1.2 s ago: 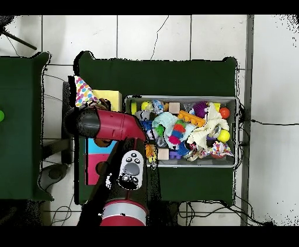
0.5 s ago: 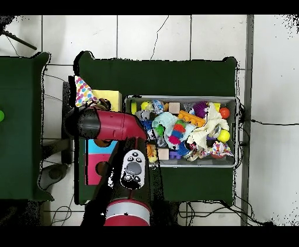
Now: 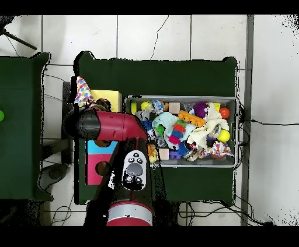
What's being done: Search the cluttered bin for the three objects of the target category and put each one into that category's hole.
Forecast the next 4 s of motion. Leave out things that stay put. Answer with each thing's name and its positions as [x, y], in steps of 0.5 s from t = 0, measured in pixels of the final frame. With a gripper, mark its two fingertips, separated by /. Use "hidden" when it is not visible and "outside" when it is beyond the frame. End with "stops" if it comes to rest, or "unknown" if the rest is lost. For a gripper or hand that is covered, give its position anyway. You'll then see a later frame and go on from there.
polka-dot cloth: [83, 95] [68, 96] hidden hidden hidden hidden hidden hidden hidden
gripper: [106, 110]/[106, 110] [112, 116]/[112, 116] [113, 117]/[113, 117] [115, 120]/[115, 120] [125, 139]/[125, 139] [129, 158]/[129, 158] [139, 170]/[139, 170] [137, 180]/[137, 180] [134, 183]/[134, 183]

